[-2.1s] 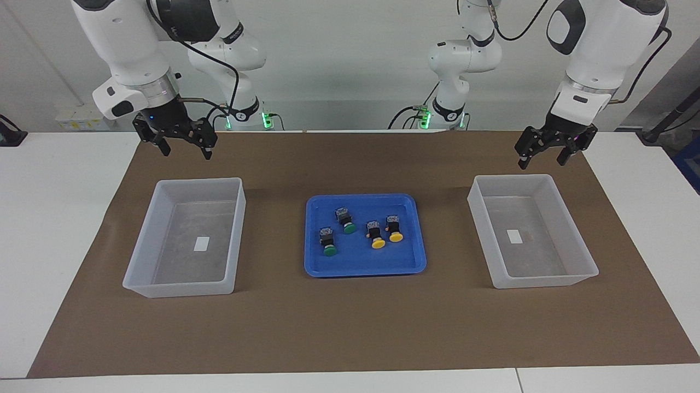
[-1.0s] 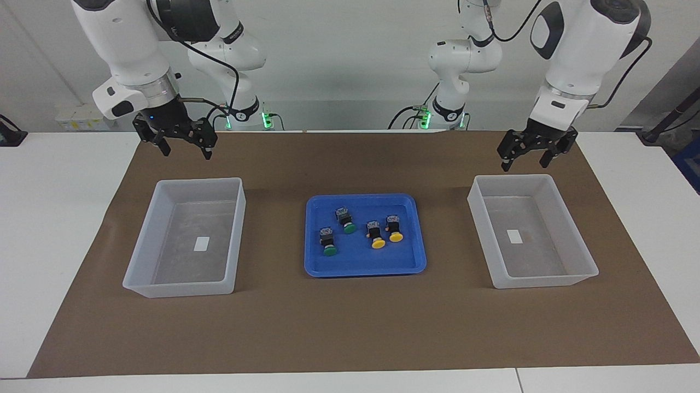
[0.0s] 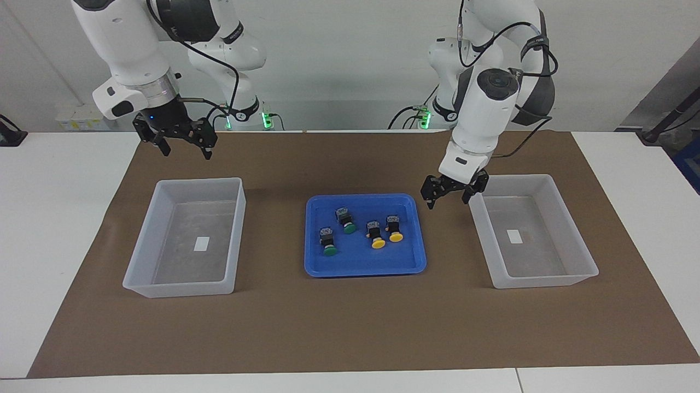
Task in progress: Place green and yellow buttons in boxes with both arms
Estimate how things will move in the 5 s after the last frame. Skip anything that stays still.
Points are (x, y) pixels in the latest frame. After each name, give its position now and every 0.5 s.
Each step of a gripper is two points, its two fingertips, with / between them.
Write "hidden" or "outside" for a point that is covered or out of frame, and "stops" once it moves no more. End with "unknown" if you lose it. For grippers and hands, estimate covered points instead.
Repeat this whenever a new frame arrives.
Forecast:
yellow push button: (394, 229) (394, 229) (394, 229) (394, 229) (394, 229) (394, 229) (399, 230) (430, 231) (483, 229) (519, 230) (515, 231)
robot's left gripper: (429, 210)/(461, 206) (400, 213)/(431, 210) (393, 217)/(422, 215) (381, 226)/(407, 223) (384, 231)/(405, 229) (387, 235)/(401, 234) (389, 235)/(399, 234) (413, 238)/(423, 236) (493, 234)/(503, 232) (526, 233)/(536, 232) (506, 237)/(516, 236)
robot's right gripper: (169, 153)/(207, 156) (169, 153)/(207, 156) (169, 153)/(207, 156) (169, 153)/(207, 156) (169, 153)/(207, 156) (169, 153)/(207, 156) (169, 153)/(207, 156) (168, 152)/(206, 155) (192, 163)/(232, 163) (238, 206)/(277, 203) (292, 235)/(326, 231)

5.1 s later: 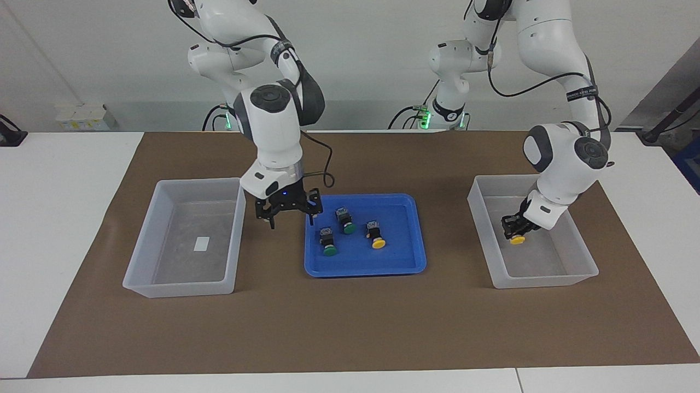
yellow push button: (375, 235) (375, 235) (375, 235) (375, 235) (375, 235) (375, 235) (375, 235) (375, 235) (375, 235) (377, 236) (413, 245)
green push button: (328, 242) (328, 242) (328, 242) (328, 242) (296, 238) (204, 239) (182, 255) (186, 269) (192, 270) stops
robot's left gripper: (505, 238)/(515, 236) (499, 239)/(519, 236) (517, 227)/(542, 225) (474, 224)/(498, 222) (421, 229)/(443, 225) (378, 228)/(399, 224) (368, 235)/(388, 232) (368, 235)/(388, 232) (364, 232)/(382, 230) (367, 233)/(379, 231) (381, 239)/(393, 237)
robot's right gripper: (297, 237)/(330, 233) (315, 244)/(345, 240) (315, 245)/(341, 241) (322, 245)/(335, 244) (268, 234)/(283, 234) (193, 239)/(209, 239) (174, 265)/(189, 266) (174, 269)/(194, 271) (164, 259)/(199, 262) (191, 234)/(228, 234) (238, 226)/(273, 227)

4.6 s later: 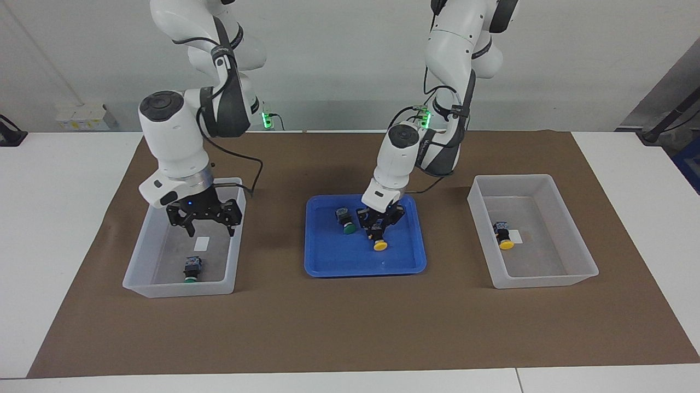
yellow push button: (377, 237) (425, 248) (508, 253) (544, 252) (544, 249) (536, 248) stops
green push button: (346, 221) (346, 221) (346, 221) (346, 221) (346, 221) (344, 220) (283, 217) (240, 221) (194, 247) (179, 259) (183, 262)
robot's left gripper: (368, 234)/(380, 232) (393, 242)/(406, 239) (481, 245)/(494, 240) (540, 241)/(554, 238) (531, 241)/(543, 240) (524, 243)/(543, 240) (535, 229)/(558, 227) (532, 185)/(559, 184) (535, 153)/(564, 152) (523, 162)/(560, 161) (525, 154)/(564, 154)
robot's right gripper: (204, 232)/(241, 232) (255, 223)/(290, 224) (304, 230)/(337, 227) (331, 232)/(361, 228) (337, 230)/(356, 226) (325, 224)/(336, 223) (251, 221)/(263, 222) (185, 244)/(197, 245) (173, 264)/(184, 266) (173, 266)/(188, 269) (160, 259)/(192, 264)

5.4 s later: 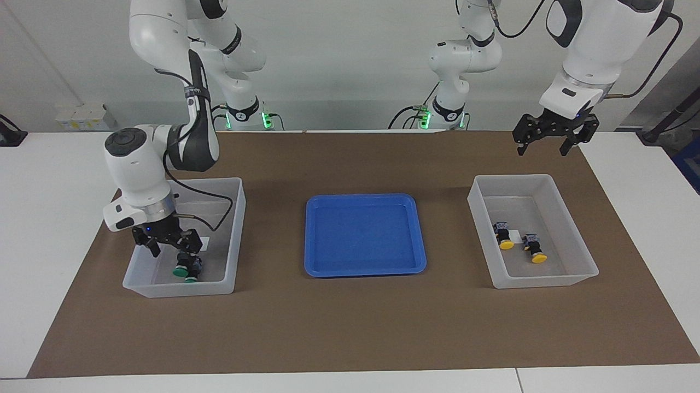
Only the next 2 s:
robot's right gripper: (152, 237)/(188, 242) (154, 193)/(193, 198) (147, 177)/(186, 182) (155, 171)/(194, 175) (156, 167)/(195, 171)

